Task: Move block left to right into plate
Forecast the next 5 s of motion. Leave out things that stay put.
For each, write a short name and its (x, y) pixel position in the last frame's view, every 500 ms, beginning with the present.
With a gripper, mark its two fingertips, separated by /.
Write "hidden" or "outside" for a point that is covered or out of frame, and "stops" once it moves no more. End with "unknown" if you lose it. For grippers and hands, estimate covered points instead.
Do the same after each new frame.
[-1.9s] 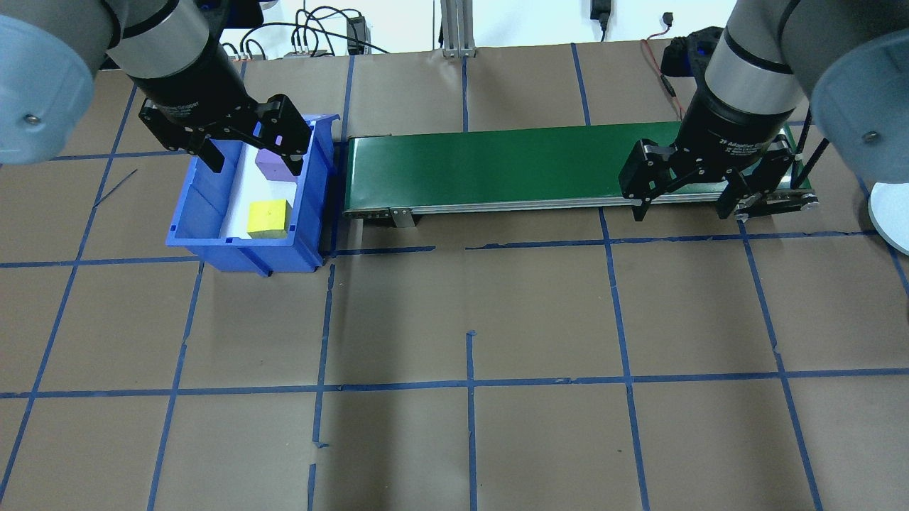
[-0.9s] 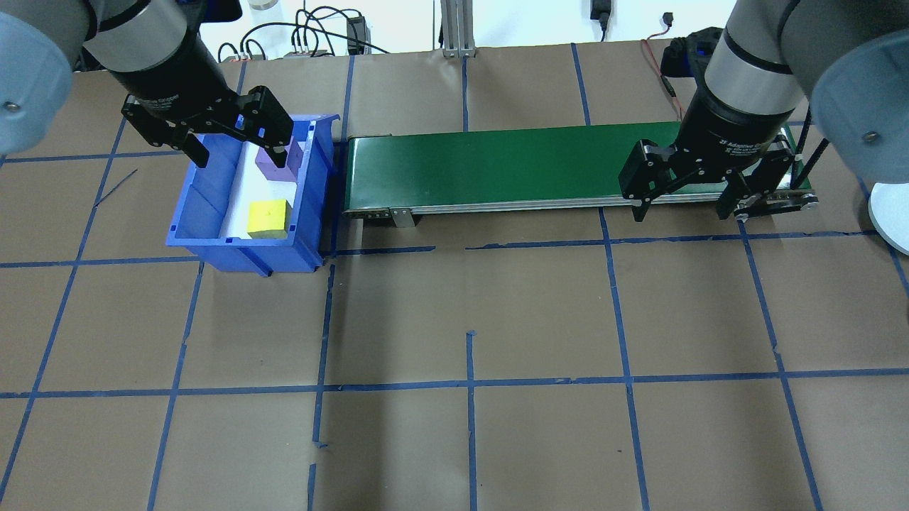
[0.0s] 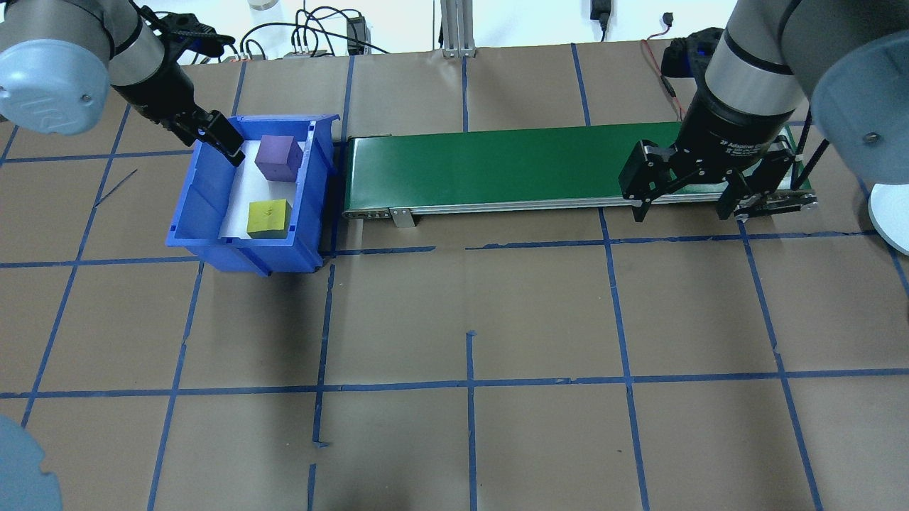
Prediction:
purple block: (278, 158) (278, 158) (278, 158) (278, 158) (278, 158) (280, 155) (278, 129) (305, 121) (364, 142) (375, 155) (386, 159)
left gripper: (199, 143)/(237, 162) (221, 142)/(230, 166) (248, 141)/(238, 167) (266, 142)/(256, 169) (277, 149)/(265, 179) (277, 148)/(268, 172) (274, 123)/(266, 147) (301, 115)/(293, 139) (362, 133)/(354, 157) (374, 142)/(364, 169) (361, 123)/(350, 156)

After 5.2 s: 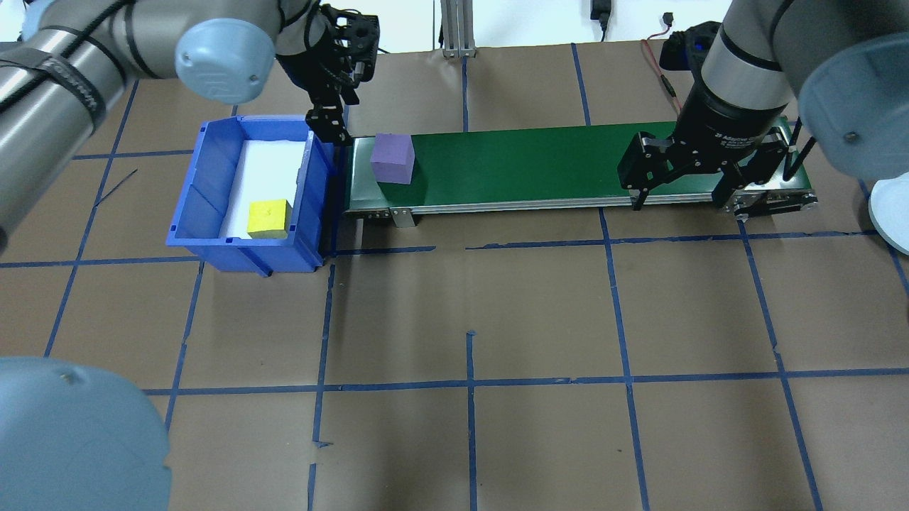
purple block: (392, 159) (412, 158) (431, 157) (449, 156) (467, 156) (485, 155) (504, 153) (521, 153) (540, 152) (559, 151) (577, 150)
left gripper: (351, 108)/(339, 145) (267, 103)/(261, 146) (235, 145)/(241, 185) (228, 174)/(259, 198) (231, 198)/(274, 204) (234, 210)/(281, 205) (233, 207)/(281, 198) (235, 210)/(283, 199) (241, 218)/(287, 206) (244, 226)/(287, 214) (238, 218)/(282, 214)
right gripper: (636, 207)/(719, 204) (633, 176)/(707, 169) (612, 134)/(677, 130) (599, 126)/(659, 121) (590, 132)/(648, 127) (583, 136)/(638, 134) (578, 138)/(632, 136) (571, 137)/(625, 139) stops

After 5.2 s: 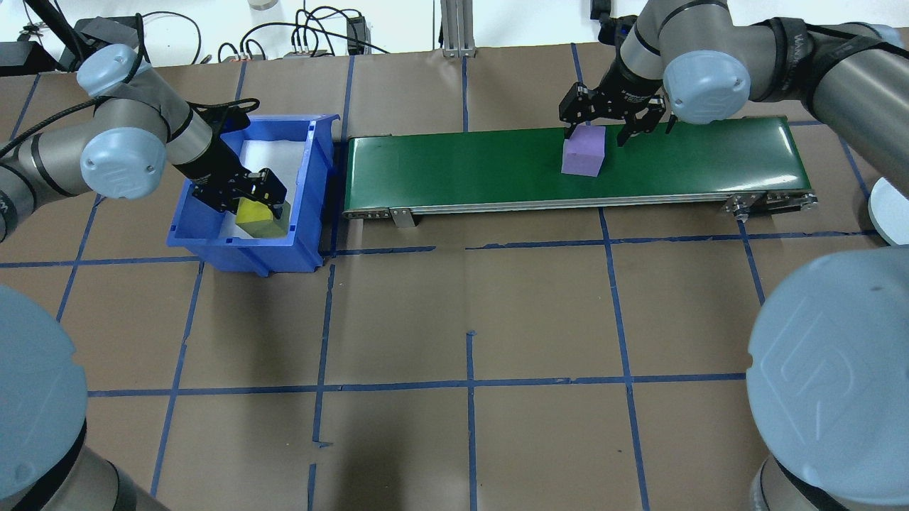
purple block: (584, 150) (603, 148) (660, 129) (809, 128) hidden hidden hidden hidden hidden hidden hidden
yellow block: (263, 216) (229, 168) (270, 139) (348, 131) (377, 155) (386, 167) (399, 168) (420, 166) (439, 165) (458, 164) (478, 163)
left gripper: (236, 214)/(280, 213) (200, 160)/(248, 171) (240, 129)/(289, 142) (319, 124)/(367, 132) (352, 150)/(397, 156) (360, 165)/(407, 167) (345, 152)/(402, 151) (305, 138)/(375, 136) (246, 176)/(327, 174) (207, 195)/(291, 194) (196, 188)/(280, 186)
right gripper: (567, 138)/(621, 143) (577, 144)/(627, 146) (642, 129)/(686, 115) (790, 131)/(836, 108) outside outside outside outside (881, 179)/(908, 165) (805, 157)/(850, 144) (711, 141)/(768, 135)

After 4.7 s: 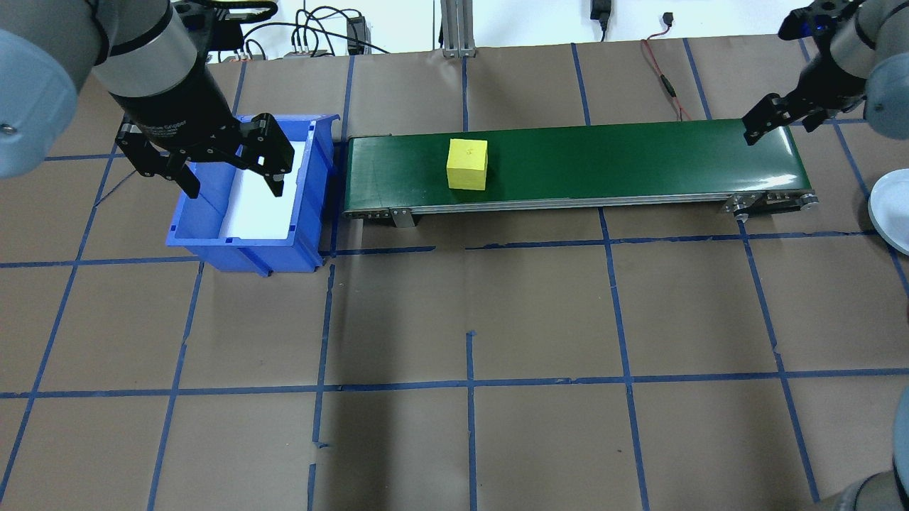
yellow block: (467, 163) (487, 163) (505, 162) (525, 162) (546, 160) (566, 159) (586, 159) (606, 158) (623, 158) (647, 149) (701, 137)
left gripper: (193, 194)/(278, 193) (198, 182)/(281, 179) (196, 179)/(278, 176) stops
right gripper: (750, 142)/(808, 129) (675, 141)/(732, 140) (623, 146)/(680, 152) (603, 146)/(659, 156) (601, 145)/(655, 156) (601, 144)/(653, 155) (599, 145)/(653, 156) (600, 146)/(653, 158) (602, 154)/(654, 161) (626, 152)/(673, 149) (686, 144)/(730, 129)

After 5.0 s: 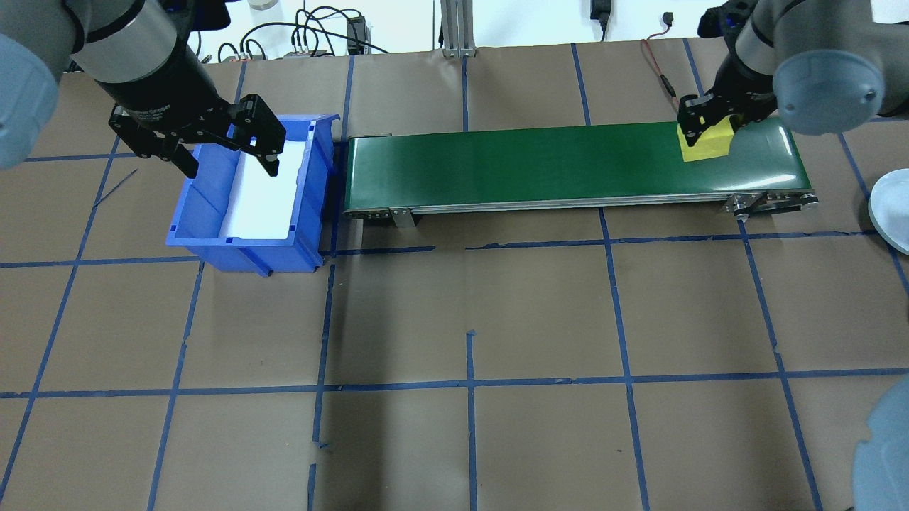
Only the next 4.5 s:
yellow block: (706, 136) (859, 176) hidden hidden hidden hidden hidden hidden hidden hidden
right gripper: (690, 143)/(734, 128) (855, 184)/(886, 165) outside outside outside outside outside (796, 209)/(868, 205) (702, 185)/(782, 186) (635, 181)/(720, 184)

